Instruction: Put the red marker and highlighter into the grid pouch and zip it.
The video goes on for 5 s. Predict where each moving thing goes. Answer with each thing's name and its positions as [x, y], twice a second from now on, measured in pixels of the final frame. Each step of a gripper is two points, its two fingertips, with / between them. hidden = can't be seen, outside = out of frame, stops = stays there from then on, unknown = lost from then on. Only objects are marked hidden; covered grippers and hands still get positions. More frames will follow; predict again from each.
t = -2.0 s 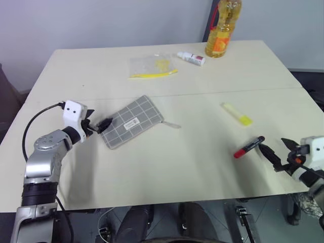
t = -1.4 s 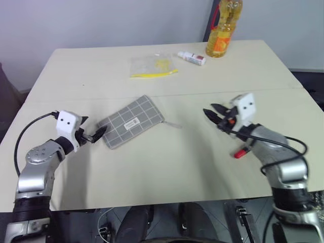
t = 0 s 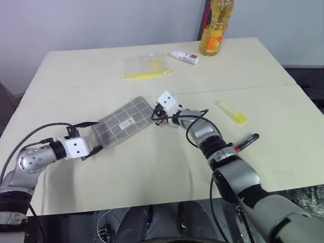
grey grid pouch: [125, 122] [119, 124] [118, 121] [134, 114] [164, 108] [173, 108] [182, 109] [194, 111] [194, 108] [186, 100] [183, 99]
left gripper: [98, 123]/[103, 146] [103, 120]/[108, 144] [106, 132]/[103, 138] [116, 122]/[116, 127] [146, 117]/[149, 119] [153, 117]/[155, 120] [164, 119]/[166, 122] [176, 121]/[178, 124] [177, 117]/[179, 120] [170, 109]/[173, 112] [167, 108]/[170, 110]
right gripper: [151, 114]/[156, 107] [149, 114]/[154, 108] [148, 115]/[153, 109] [172, 100]/[179, 98] [187, 115]/[203, 103] [192, 109]/[198, 106] [184, 117]/[187, 115] [174, 128]/[177, 125] [191, 130]/[206, 115] [229, 120]/[244, 111] [236, 119]/[246, 113]

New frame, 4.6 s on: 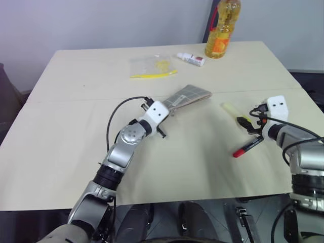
grey grid pouch: [185, 98] [182, 99] [190, 95] [194, 95] [195, 108] [197, 125] [201, 121] [204, 115] [208, 108] [204, 107] [200, 105]
yellow highlighter: [236, 114] [236, 111] [226, 104] [223, 104] [215, 116] [207, 132] [203, 123] [206, 117] [208, 110] [204, 108] [201, 105]
red and black marker: [248, 147] [248, 147] [248, 147] [248, 147] [248, 147] [248, 147] [249, 147] [251, 149] [254, 150] [241, 132] [226, 117]
left gripper: [169, 107]/[172, 110] [167, 108]/[170, 110] [170, 104]/[172, 106] [173, 105]/[176, 108] [176, 115]/[178, 118] [181, 126]/[182, 129] [181, 125]/[181, 129] [183, 119]/[185, 123] [186, 113]/[188, 116] [181, 112]/[183, 115] [177, 111]/[180, 113]
right gripper: [236, 117]/[252, 110] [236, 119]/[245, 114] [229, 115]/[237, 108] [225, 115]/[233, 108] [218, 125]/[225, 118] [209, 138]/[215, 130] [210, 142]/[218, 123] [230, 144]/[238, 134] [251, 147]/[259, 145] [238, 132]/[244, 128] [225, 119]/[229, 114]

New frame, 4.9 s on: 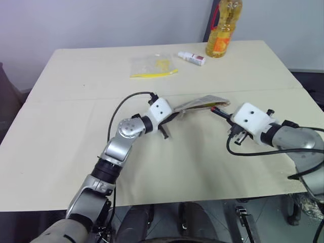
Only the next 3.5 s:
grey grid pouch: [200, 104] [199, 109] [208, 117] [208, 120] [210, 105] [214, 98] [212, 99] [201, 105]
yellow highlighter: [201, 105] hidden hidden [209, 118] [211, 104] [215, 96] hidden hidden
red and black marker: [226, 116] [222, 117] [210, 126] [205, 126] [204, 107] hidden hidden hidden
left gripper: [178, 110]/[180, 112] [177, 114]/[179, 117] [183, 123]/[185, 126] [185, 125]/[186, 128] [185, 110]/[188, 112] [189, 106]/[192, 108] [187, 107]/[190, 109] [178, 112]/[180, 114]
right gripper: [225, 119]/[229, 114] [222, 120]/[226, 115] [205, 126]/[207, 120] [200, 132]/[209, 113] [207, 120]/[220, 102] [193, 116]/[205, 109] [205, 109]/[209, 107] [249, 99]/[251, 97]

